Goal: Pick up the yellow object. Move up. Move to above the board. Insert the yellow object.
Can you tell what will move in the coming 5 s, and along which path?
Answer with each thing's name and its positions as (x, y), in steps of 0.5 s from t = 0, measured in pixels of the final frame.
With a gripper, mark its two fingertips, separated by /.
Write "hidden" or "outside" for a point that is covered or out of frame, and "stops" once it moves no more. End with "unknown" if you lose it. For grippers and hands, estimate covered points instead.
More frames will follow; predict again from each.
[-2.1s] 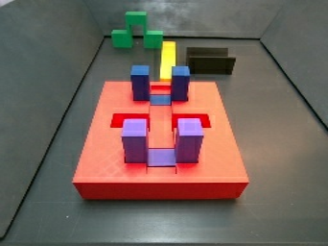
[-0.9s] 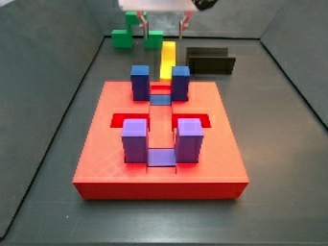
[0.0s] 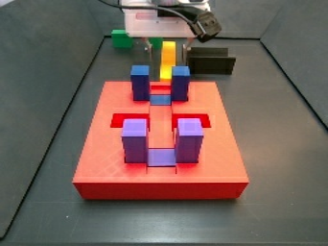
yellow bar: (168, 62) (168, 62) (168, 62) (167, 62) (163, 63) (162, 58) (163, 44) (163, 30) (162, 4) hidden hidden
gripper: (182, 61)/(153, 61) (182, 67)/(152, 67) (181, 68)/(151, 67) (172, 67)/(159, 67) (171, 68)/(158, 68) (169, 69)/(156, 68) (171, 72)/(157, 71) (172, 46)/(158, 46) outside outside outside

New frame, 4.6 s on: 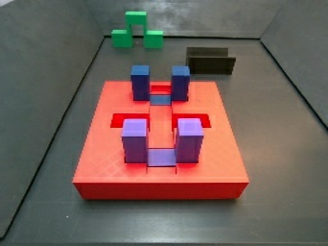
yellow bar: hidden hidden hidden (152, 1) (160, 45) (162, 80) (160, 88) (159, 90) (162, 92) (169, 93) (166, 101)
gripper: outside outside outside outside (175, 39)/(147, 37) (174, 81)/(150, 79) (171, 85)/(147, 83) (172, 87)/(148, 85) (171, 90)/(147, 88) (178, 89)/(154, 88) (174, 98)/(151, 96)

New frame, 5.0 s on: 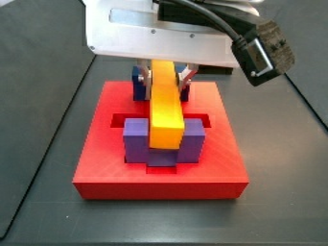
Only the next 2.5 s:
yellow bar: (166, 101) (164, 111) (162, 122) (162, 123) (162, 125) (162, 126)
gripper: (174, 98)/(151, 96) (172, 107)/(150, 105) (171, 116)/(149, 114) (171, 119)/(149, 117) stops

